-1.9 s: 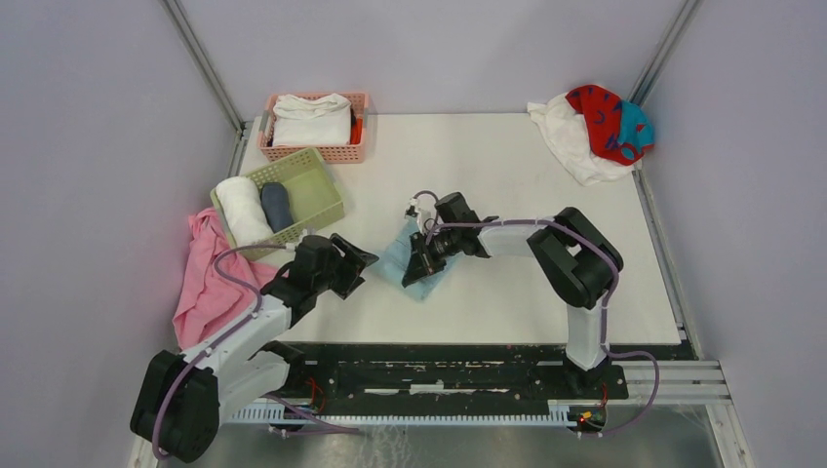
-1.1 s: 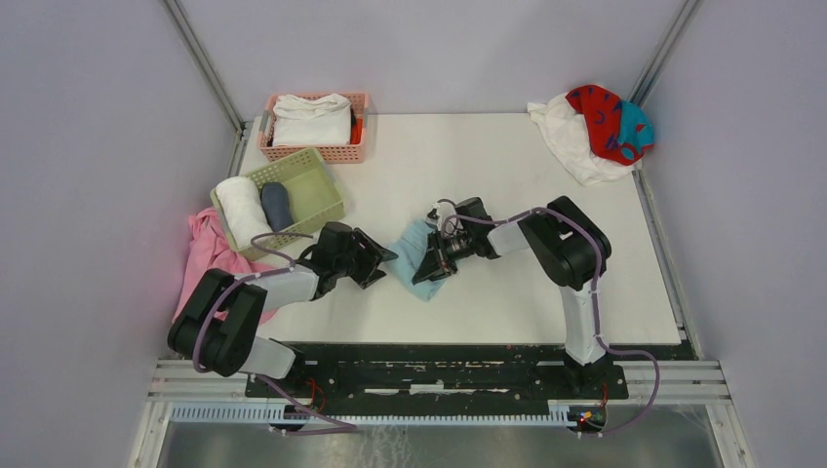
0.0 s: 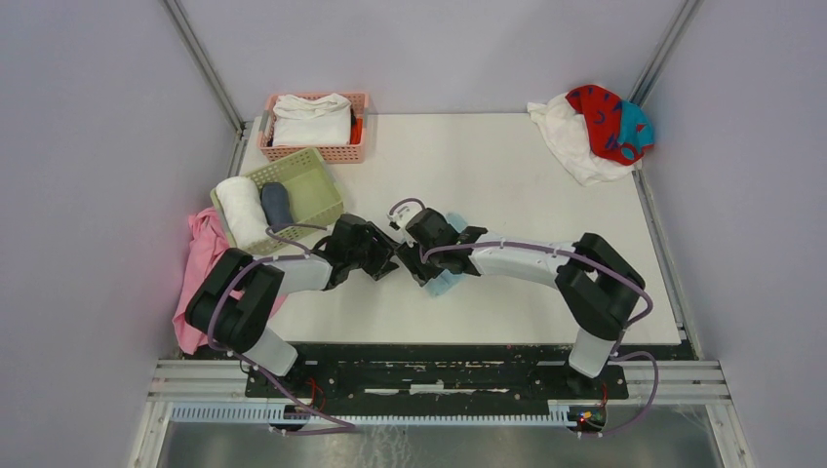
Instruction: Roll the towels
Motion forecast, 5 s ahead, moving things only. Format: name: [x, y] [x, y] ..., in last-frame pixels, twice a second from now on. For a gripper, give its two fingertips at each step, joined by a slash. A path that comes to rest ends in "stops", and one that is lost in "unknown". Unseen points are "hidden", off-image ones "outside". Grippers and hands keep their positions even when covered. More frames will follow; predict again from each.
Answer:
light blue towel: [433, 255] [433, 268] [434, 272] [438, 270] [433, 270] [415, 264] stops
robot's left gripper: [396, 265]/[407, 250] [386, 274]/[399, 257] [383, 282]/[396, 264] [403, 273]/[413, 259] [405, 268]/[409, 264] [385, 271]/[389, 265] [384, 271]/[388, 265] [373, 275]/[383, 258] [360, 278]/[372, 255] [368, 277]/[381, 254] [385, 263]/[391, 250]
robot's right gripper: [415, 274]/[429, 261] [408, 281]/[409, 279] [418, 286]/[419, 286] [420, 287]/[421, 287] [424, 288]/[434, 283] [405, 292]/[417, 273] [411, 297]/[420, 281] [415, 290]/[417, 286] stops

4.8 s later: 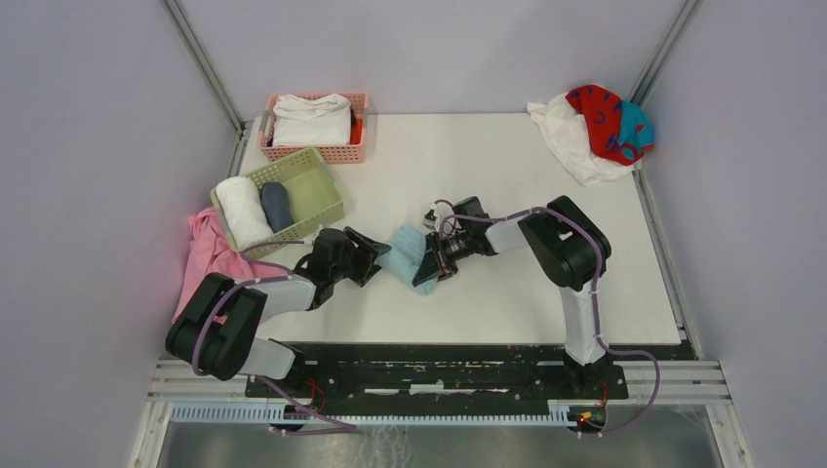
robot's left gripper: [379, 265]/[389, 247] [387, 261]/[393, 250] [387, 261]/[393, 250] [387, 260]/[395, 248] [369, 266]/[383, 245] [369, 272]/[385, 249] [395, 266]/[409, 248] [403, 264]/[411, 252] [399, 264]/[409, 252] [397, 263]/[411, 246] [369, 256]/[386, 234]
robot's right gripper: [415, 284]/[417, 285] [426, 277]/[437, 274] [415, 287]/[427, 268] [418, 284]/[426, 270] [421, 281]/[421, 281] [419, 285]/[419, 285] [429, 290]/[429, 290] [432, 285]/[442, 284] [426, 291]/[441, 273] [431, 292]/[438, 281] [414, 288]/[418, 284]

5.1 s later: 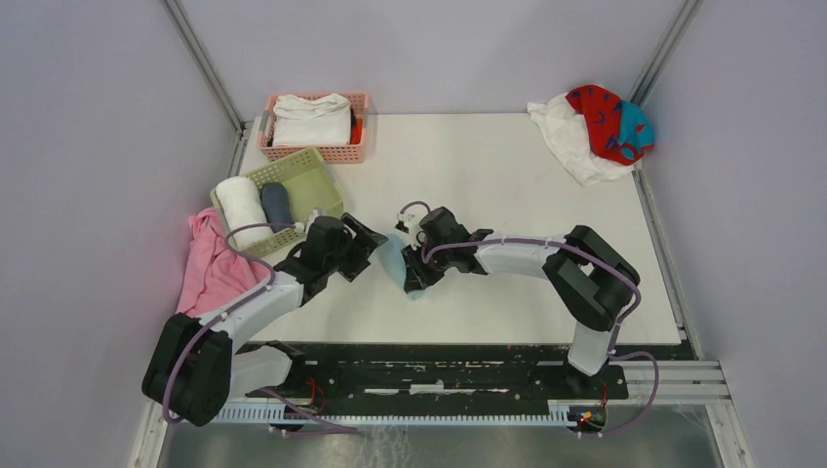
light blue towel: [402, 266] [401, 265] [403, 260] [405, 248] [381, 216] [330, 173] [302, 169] [298, 196] stops
robot's left gripper: [369, 261]/[385, 239] [389, 279]/[404, 260] [396, 274]/[408, 258] [405, 259]/[414, 250] [382, 234]/[391, 227] [319, 171]/[326, 162] [308, 192]/[314, 183] [293, 212]/[302, 204] [289, 216]/[304, 205] [283, 220]/[305, 204] [268, 206]/[294, 186]
robot's right gripper: [407, 288]/[411, 284] [398, 287]/[402, 286] [401, 282]/[405, 283] [406, 271]/[417, 272] [439, 276]/[462, 265] [449, 278]/[474, 265] [450, 278]/[475, 265] [451, 278]/[476, 265] [452, 278]/[477, 264] [455, 278]/[481, 264] [467, 240]/[498, 226]

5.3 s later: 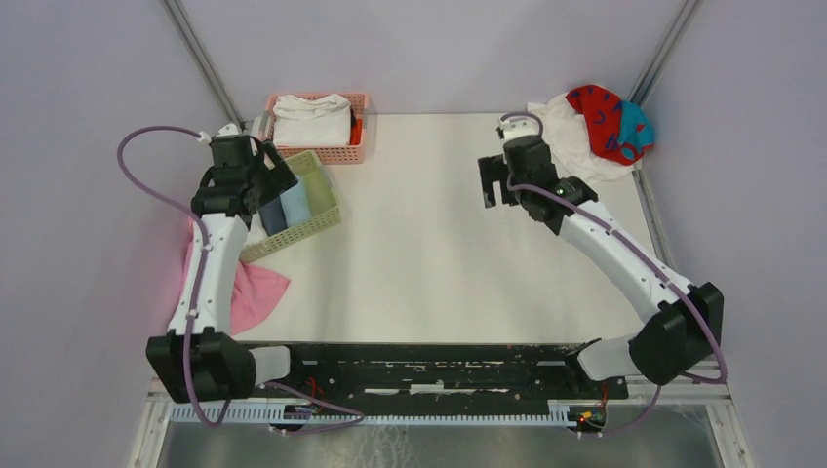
large white towel: [579, 140] [579, 140] [578, 138] [583, 108] [550, 128] [470, 253] [470, 255] [469, 255] [437, 226] [421, 212] [421, 211]
red and teal patterned towel: [612, 124] [612, 124] [612, 124] [617, 127] [617, 145] stops
robot's left gripper: [259, 197]/[290, 177] [268, 203]/[307, 190] [270, 208]/[308, 196] [271, 207]/[309, 194] [283, 204]/[321, 194] [332, 226]/[363, 221] [390, 263]/[421, 265] [429, 278]/[453, 288] [384, 218]/[410, 222] [448, 247]/[472, 260] [453, 268]/[473, 282]
robot's right gripper: [492, 189]/[529, 181] [569, 161]/[602, 169] [570, 165]/[592, 172] [587, 106]/[587, 106] [567, 18]/[567, 18] [478, 217]/[495, 216] [506, 259]/[529, 260] [516, 258]/[540, 260] [515, 256]/[540, 257] [530, 256]/[554, 263] [529, 259]/[553, 267]

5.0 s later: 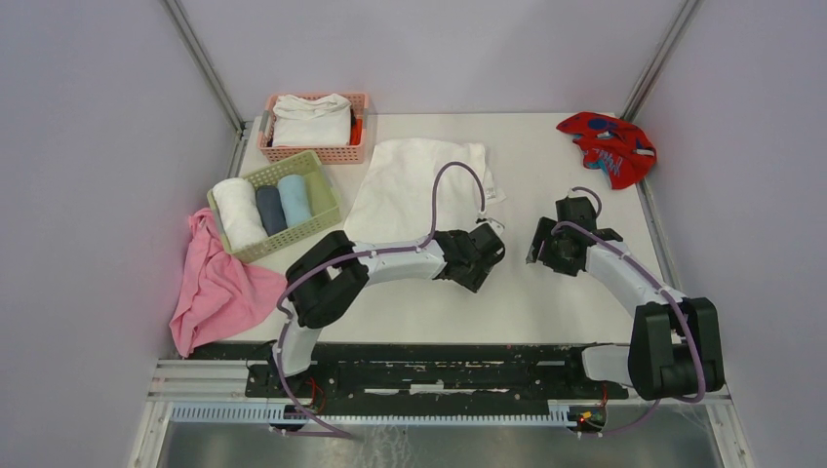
large white towel: [421, 211] [421, 211] [420, 202] [416, 184] [416, 185] [423, 197] [471, 158] [494, 157] [489, 200] [482, 235] [482, 235]
robot's left gripper: [453, 268]/[473, 282] [461, 275]/[469, 280] [438, 229]/[439, 229] [377, 165]/[378, 165] [362, 162]/[362, 162] [346, 152]/[347, 152] [362, 89]/[362, 89] [365, 97]/[366, 97] [364, 235]/[370, 235] [355, 250]/[376, 245] [369, 236]/[391, 228]
robot's right gripper: [529, 259]/[553, 267] [528, 260]/[552, 269] [519, 246]/[539, 253] [498, 207]/[512, 212] [500, 200]/[503, 201] [558, 199]/[558, 199] [627, 128]/[627, 128] [667, 116]/[667, 116] [632, 235]/[633, 235] [595, 233]/[619, 249] [555, 239]/[583, 255]

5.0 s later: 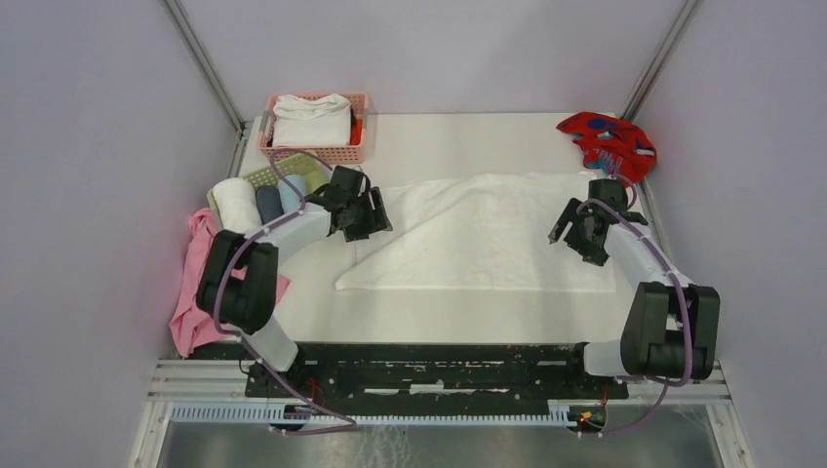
robot's left gripper: [369, 235]/[391, 228] [365, 240]/[387, 232] [360, 167]/[381, 166] [357, 195]/[370, 199] [354, 192]/[366, 196] [358, 193]/[366, 195] [362, 194]/[364, 195] [362, 194]/[364, 195] [362, 194]/[364, 195] [362, 194]/[363, 194] [363, 164]/[365, 164]
robot's right gripper: [555, 240]/[583, 257] [568, 281]/[595, 304] [572, 194]/[599, 216] [564, 179]/[593, 197] [564, 179]/[593, 196] [564, 181]/[593, 196] [569, 177]/[598, 181] [589, 186]/[607, 181] [596, 188]/[605, 183] [601, 188]/[601, 188] [622, 152]/[622, 152]

